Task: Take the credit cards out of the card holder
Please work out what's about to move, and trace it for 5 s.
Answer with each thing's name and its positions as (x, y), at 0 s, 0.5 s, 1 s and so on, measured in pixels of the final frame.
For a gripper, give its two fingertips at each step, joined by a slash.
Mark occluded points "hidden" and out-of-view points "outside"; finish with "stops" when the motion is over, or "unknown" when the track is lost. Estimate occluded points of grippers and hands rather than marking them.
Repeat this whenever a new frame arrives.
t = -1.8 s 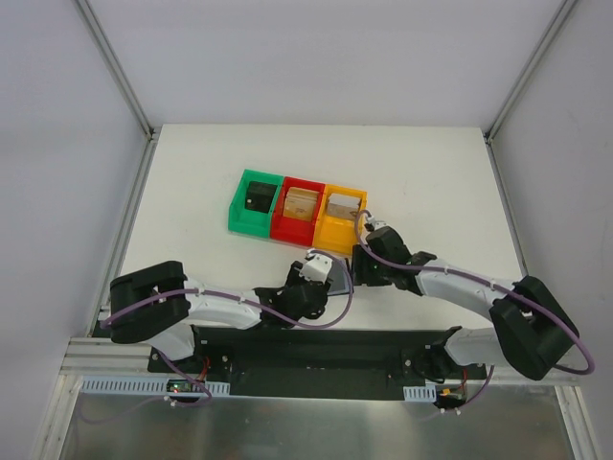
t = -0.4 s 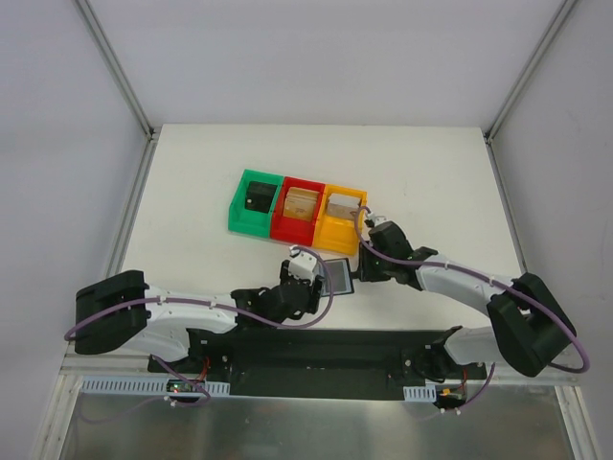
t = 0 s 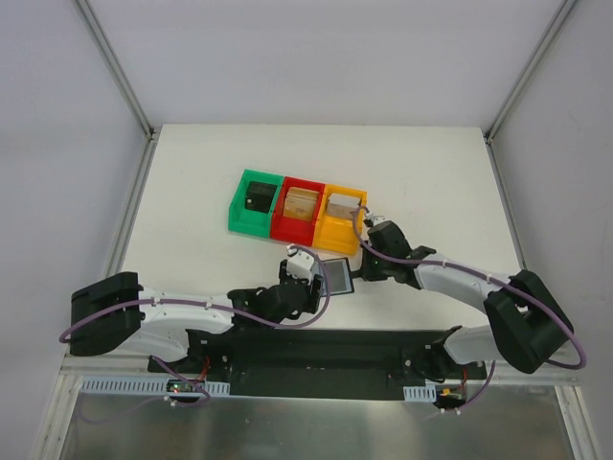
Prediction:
robot's left gripper: (305, 279)/(323, 287) (305, 280)/(327, 292) (305, 277)/(329, 289) (325, 277)/(346, 289) (328, 277)/(345, 286) (324, 275)/(343, 285) (326, 275)/(344, 285) (320, 275)/(339, 284) (315, 287)/(335, 300) (320, 282)/(341, 296) (318, 274)/(340, 288)

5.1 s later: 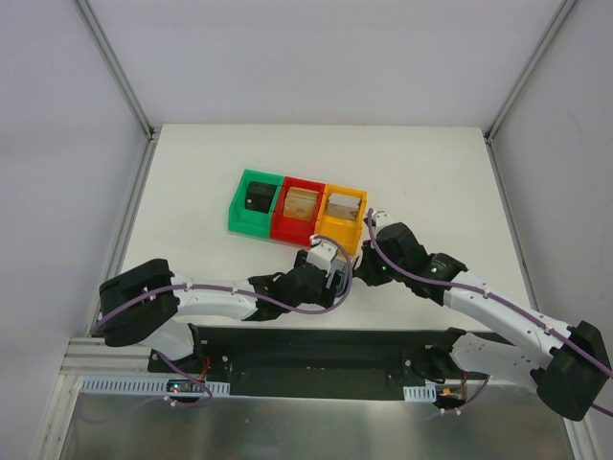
black card holder with clear sleeves: (326, 275) (324, 273) (326, 273) (333, 274) (341, 278) (345, 280) (342, 279) (339, 278) (336, 277) (331, 277) (322, 280)
black credit card: hidden hidden hidden hidden (335, 273) (335, 273) (333, 273) (329, 273) (328, 274) (322, 274) (313, 277)
robot's left gripper: (317, 273)/(339, 287) (305, 269)/(328, 281) (308, 267)/(331, 279) (328, 268)/(349, 283) (304, 264)/(325, 271) (304, 267)/(324, 271) (312, 270)/(327, 274) (304, 282)/(310, 283) (296, 291)/(302, 292) (287, 276)/(300, 279) (287, 278)/(301, 281)
robot's right gripper: (359, 273)/(359, 273) (359, 272)/(359, 272) (359, 272)/(359, 272) (363, 271)/(377, 267) (359, 273)/(364, 272) (356, 284)/(366, 284) (361, 283)/(371, 283) (359, 278)/(367, 277) (358, 279)/(367, 278) (351, 277)/(360, 275) (342, 284)/(350, 281)

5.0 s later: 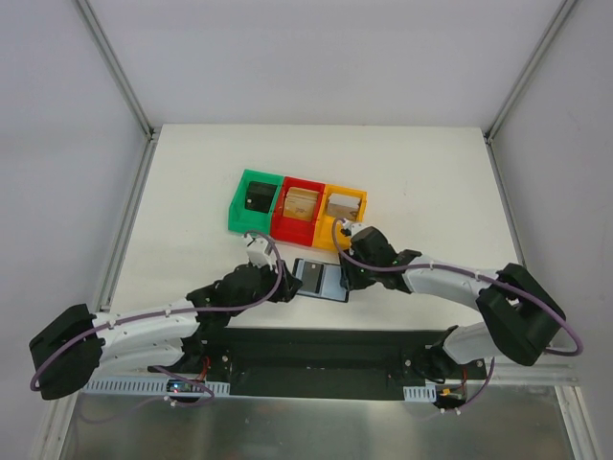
black card holder with clear sleeves: (321, 281) (330, 283) (335, 285) (336, 285) (338, 285) stops
black credit card: (312, 277) (321, 280) (327, 281) (328, 281) (328, 281) stops
robot's left gripper: (288, 277)/(302, 281) (293, 269)/(308, 271) (317, 273)/(326, 276) (314, 280)/(318, 281) (315, 286)/(318, 286) (316, 287)/(317, 287) (310, 281)/(316, 282) (319, 281)/(320, 281) stops
robot's right gripper: (342, 284)/(350, 281) (358, 278)/(373, 274) (342, 283)/(354, 281) (338, 281)/(348, 282) (334, 285)/(343, 286) (335, 283)/(341, 285) (334, 282)/(341, 284) (334, 282)/(341, 284) (334, 283)/(341, 284) (338, 284)/(339, 284) (340, 285)/(340, 285)

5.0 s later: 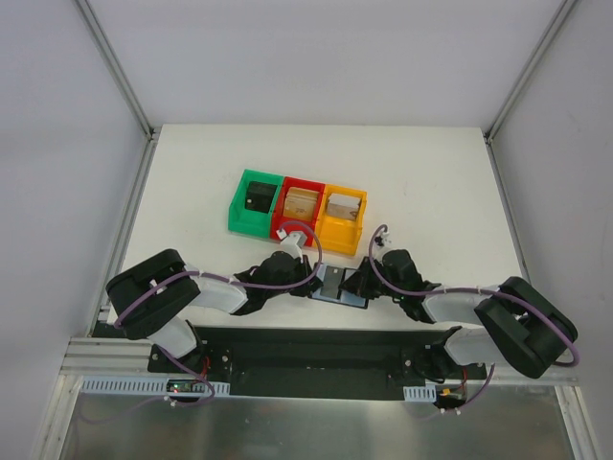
black credit card: (332, 283) (334, 283) (336, 285) (341, 287) (346, 289) (349, 290) stops
robot's left gripper: (322, 282)/(323, 282) (321, 281)/(322, 281) (320, 281)/(321, 281) (320, 281)/(320, 281) (313, 282)/(314, 282) (313, 282)/(313, 282) (320, 278)/(320, 278) (335, 284)/(335, 284) (326, 280)/(327, 280) (322, 277)/(322, 277) (317, 276)/(320, 276)
robot's right gripper: (340, 285)/(340, 285) (341, 286)/(341, 286) (342, 286)/(342, 286) (346, 288)/(346, 288) (352, 291)/(352, 291) (357, 295)/(357, 295) (358, 296)/(358, 296) (358, 296)/(358, 296) (360, 295)/(360, 295) (361, 293)/(361, 293) (362, 286)/(362, 286)

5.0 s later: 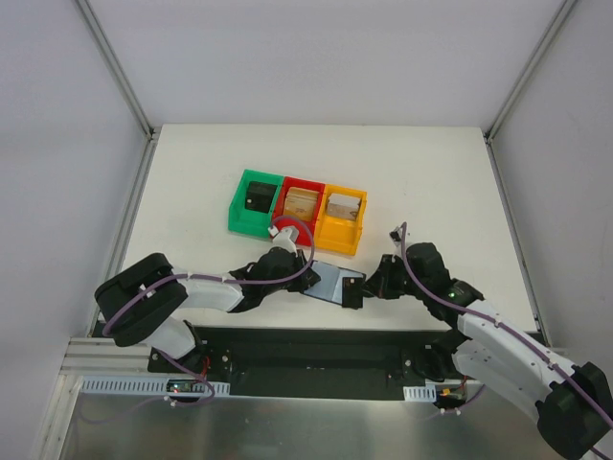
black credit card: (352, 292) (352, 292) (352, 292) (351, 291) (351, 291) (352, 291) (352, 291) (354, 289) (355, 287) (342, 291) (330, 311)
robot's left gripper: (317, 276)/(320, 276) (319, 278)/(321, 278) (339, 282)/(340, 283) (340, 288)/(341, 288) (343, 288)/(343, 288) (343, 288)/(344, 288) (343, 288)/(344, 288) (338, 273)/(347, 274) (320, 258)/(330, 261) (303, 258)/(312, 277) (314, 284)/(316, 300)
robot's right gripper: (362, 286)/(362, 286) (357, 290)/(367, 290) (357, 293)/(367, 294) (355, 292)/(362, 293) (355, 292)/(359, 293) (359, 293)/(359, 293) (360, 291)/(360, 291) (362, 290)/(362, 290) (362, 287)/(362, 287) (349, 293)/(349, 293) (338, 306)/(338, 306)

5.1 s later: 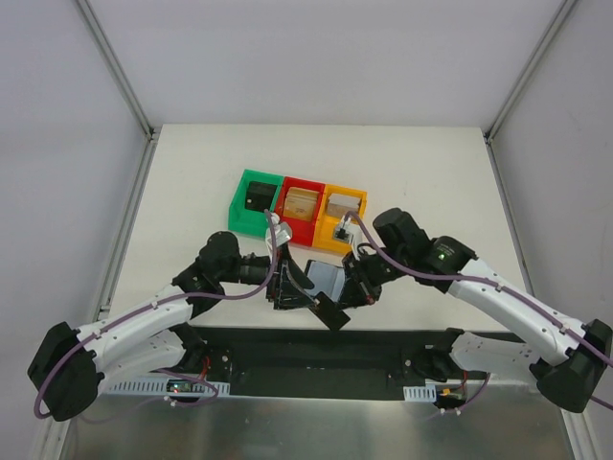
black credit card: (329, 311) (326, 310) (324, 308) (322, 302) (321, 297) (320, 293) (319, 290) (319, 289) (320, 291) (321, 274) (302, 244)
robot's left gripper: (315, 286)/(316, 301) (316, 296)/(316, 302) (316, 300)/(316, 300) (312, 293)/(312, 294) (312, 291)/(312, 291) (310, 288)/(310, 288) (308, 284)/(308, 285) (308, 284)/(308, 284) (308, 284)/(308, 284) (293, 267)/(296, 282) (248, 256)/(257, 259)
robot's right gripper: (337, 307)/(337, 307) (333, 305)/(333, 305) (330, 305)/(332, 301) (330, 299)/(334, 293) (329, 296)/(331, 292) (330, 293)/(332, 289) (328, 287)/(329, 284) (328, 284)/(329, 282) (329, 284)/(329, 284) (330, 272)/(330, 272) (318, 221)/(318, 221)

